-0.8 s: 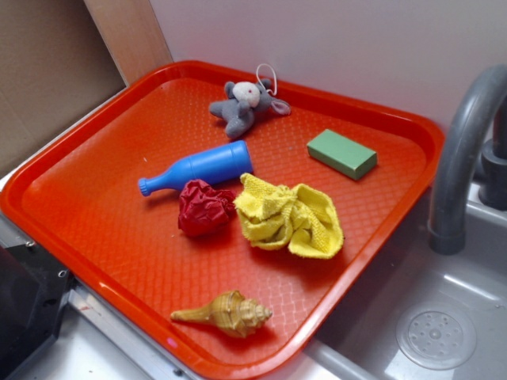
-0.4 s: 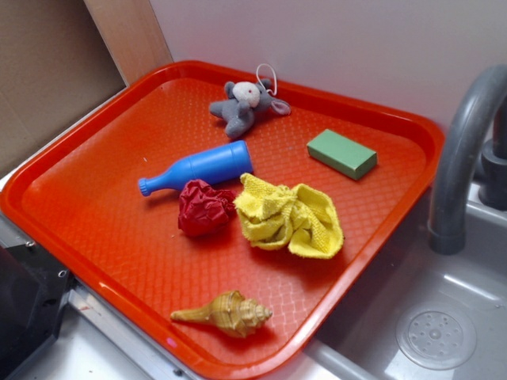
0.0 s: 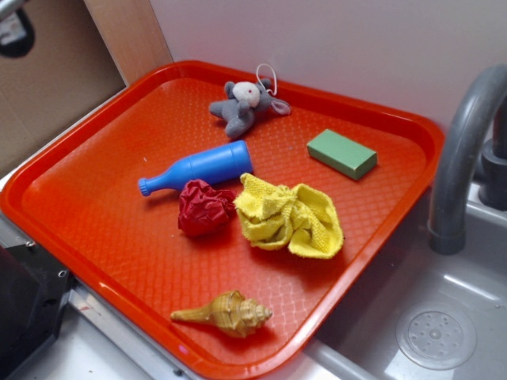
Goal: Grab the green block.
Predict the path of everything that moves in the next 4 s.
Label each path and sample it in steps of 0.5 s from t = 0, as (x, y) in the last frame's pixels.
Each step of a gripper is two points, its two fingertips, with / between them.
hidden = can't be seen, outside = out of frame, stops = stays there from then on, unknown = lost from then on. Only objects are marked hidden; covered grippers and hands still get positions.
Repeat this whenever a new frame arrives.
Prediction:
green block: (341, 154) (341, 154) (341, 154) (341, 154) (341, 154) (341, 155) (337, 158) (301, 115) (279, 89)
robot gripper: outside outside (255, 97)/(336, 61) (273, 116)/(347, 78) (294, 140)/(358, 104) (300, 155)/(356, 123) (301, 163)/(353, 137) (274, 107)/(332, 100) (257, 73)/(318, 78)

